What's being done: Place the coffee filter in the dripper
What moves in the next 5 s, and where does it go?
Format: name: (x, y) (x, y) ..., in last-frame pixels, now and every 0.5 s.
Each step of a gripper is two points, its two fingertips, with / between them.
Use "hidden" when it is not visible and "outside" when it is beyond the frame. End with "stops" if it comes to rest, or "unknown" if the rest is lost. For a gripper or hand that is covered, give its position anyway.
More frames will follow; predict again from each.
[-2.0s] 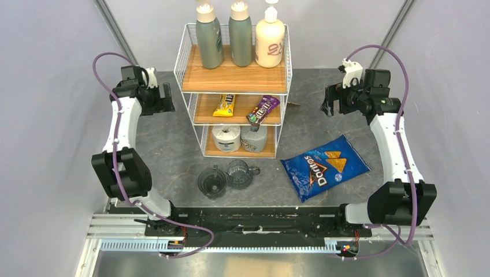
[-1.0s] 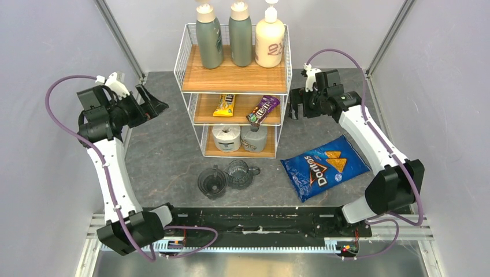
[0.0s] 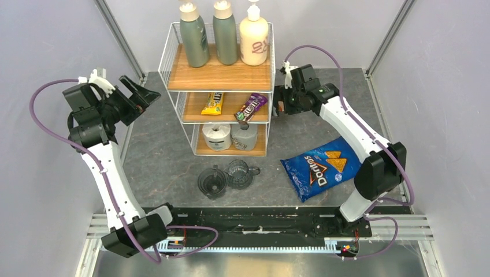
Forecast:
white wire shelf rack with groceries: (218, 90) (196, 87) (185, 85) (185, 85) (185, 85) (185, 85) (185, 85) (185, 79) (186, 64) (187, 52) (187, 48)
robot's left gripper: (144, 107)/(158, 94) (114, 105)/(126, 87) (112, 120)/(127, 102) (124, 142)/(137, 136) (142, 141)/(142, 141) (155, 133)/(155, 133) (164, 128)/(164, 128) (164, 119)/(164, 119) (169, 106)/(169, 106) (173, 93)/(173, 93) (171, 91)/(174, 87)
robot's right gripper: (271, 114)/(291, 110) (251, 111)/(270, 105) (241, 107)/(259, 100) (258, 124)/(272, 115) (246, 136)/(248, 134) (239, 133)/(239, 133) (237, 128)/(237, 128) (238, 122)/(238, 122) (240, 104)/(240, 104) (235, 88)/(235, 88) (236, 83)/(236, 83)

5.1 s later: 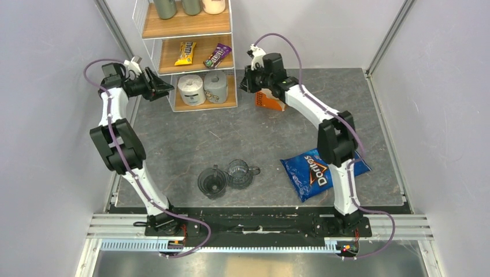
glass coffee server: (240, 174) (240, 174) (240, 174) (240, 174) (241, 173) (246, 165) (257, 152) stops
robot's left gripper: (168, 93)/(173, 87) (164, 114)/(172, 112) (170, 123)/(176, 121) (170, 125)/(177, 123) (171, 126)/(178, 123) (172, 128)/(178, 125) (173, 134)/(180, 132) (173, 151)/(182, 150) (188, 162)/(195, 166) (195, 166)/(201, 171) (184, 150)/(191, 152)
robot's right gripper: (239, 86)/(241, 86) (238, 122)/(245, 104) (233, 176)/(228, 154) (233, 182)/(227, 162) (234, 182)/(228, 163) (244, 172)/(238, 154) (256, 159)/(251, 140) (249, 150)/(246, 130) (257, 137)/(263, 115) (278, 142)/(290, 127) (251, 153)/(247, 134)

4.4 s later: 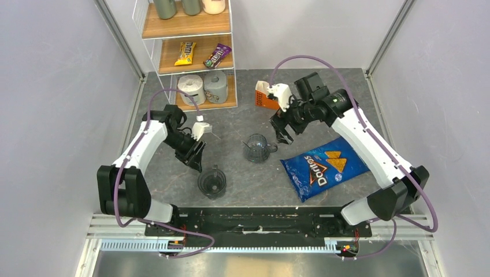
dark translucent dripper: (212, 182) (212, 182) (212, 182) (212, 182) (212, 182) (213, 183) (213, 185) (212, 174) (226, 152) (252, 129) (258, 133)
robot's left gripper: (196, 166)/(201, 171) (184, 151)/(191, 153) (182, 145)/(189, 145) (179, 143)/(186, 141) (176, 143)/(184, 141) (176, 143)/(183, 141) (176, 143)/(183, 141) (177, 143)/(183, 141) (174, 137)/(183, 135) (182, 131)/(194, 132) (182, 129)/(195, 129)
robot's right gripper: (277, 141)/(289, 124) (257, 150)/(257, 131) (237, 168)/(223, 155) (231, 174)/(216, 163) (226, 175)/(212, 166) (229, 178)/(219, 172) (226, 179)/(220, 174) (226, 175)/(225, 173) (245, 131)/(245, 128) (268, 130)/(269, 127) (273, 140)/(273, 138)

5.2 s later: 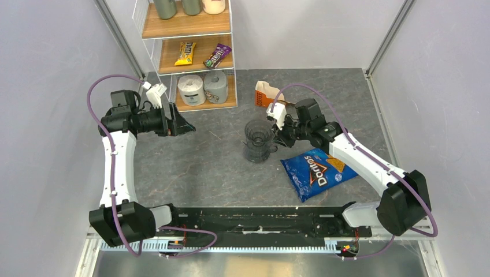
robot's left gripper: (182, 128)/(195, 128) (181, 128)/(194, 128) (181, 128)/(194, 128) (181, 128)/(194, 128) (183, 129)/(196, 128) (209, 128)/(219, 132) (226, 129)/(235, 133) (235, 133)/(243, 138) (230, 132)/(240, 138) (197, 113)/(212, 120) (196, 112)/(211, 123)
robot's right gripper: (272, 140)/(273, 138) (271, 141)/(272, 139) (270, 141)/(271, 139) (268, 145)/(271, 136) (269, 153)/(275, 135) (279, 155)/(287, 135) (286, 156)/(296, 138) (287, 153)/(298, 135) (288, 151)/(300, 133) (306, 113)/(320, 100) (307, 111)/(312, 94)

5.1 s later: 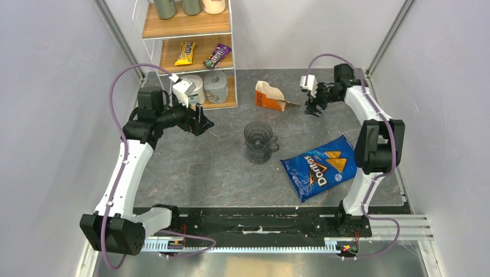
brown paper coffee filter: (289, 103) (289, 103) (289, 103) (287, 100) (287, 92) (290, 81) (284, 84) (266, 114) (263, 121) (268, 102) (255, 100)
robot's left gripper: (198, 114)/(213, 123) (199, 112)/(213, 121) (199, 114)/(214, 123) (200, 115)/(214, 123) (200, 115)/(214, 123) (201, 113)/(214, 122) (204, 96)/(216, 106) (228, 113)/(234, 131) (240, 119)/(244, 137) (230, 107)/(235, 107) (241, 106)/(244, 103)
robot's right gripper: (304, 112)/(307, 96) (294, 112)/(295, 100) (294, 106)/(294, 101) (294, 101)/(294, 99) (294, 102)/(294, 102) (296, 96)/(296, 96) (299, 75)/(299, 75) (272, 131)/(272, 131) (268, 133)/(268, 133) (276, 104)/(276, 104) (265, 97)/(265, 97)

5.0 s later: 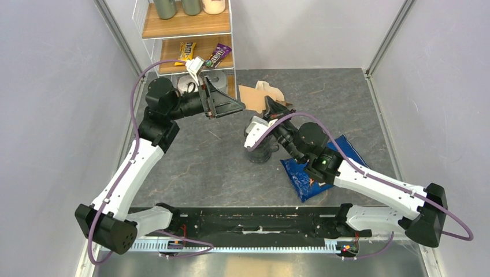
brown paper coffee filter: (253, 99) (256, 112) (258, 124) (258, 139) (258, 141) (258, 129) (252, 79) (249, 67) (255, 79) (252, 114) (252, 126)
robot's left gripper: (242, 107)/(244, 104) (248, 106)/(248, 106) (246, 116)/(246, 116) (241, 143)/(241, 143) (245, 144)/(245, 144) (225, 101)/(230, 115) (245, 91)/(245, 104) (246, 75)/(247, 82) (248, 85)/(248, 85) (241, 122)/(241, 122) (246, 132)/(246, 132)
robot's right gripper: (265, 97)/(265, 97) (263, 97)/(263, 97) (269, 125)/(277, 100) (273, 150)/(274, 123) (263, 154)/(262, 142) (260, 124)/(260, 124) (257, 68)/(257, 68) (253, 67)/(253, 67) (250, 88)/(258, 75) (268, 128)/(271, 105) (257, 129)/(257, 128)

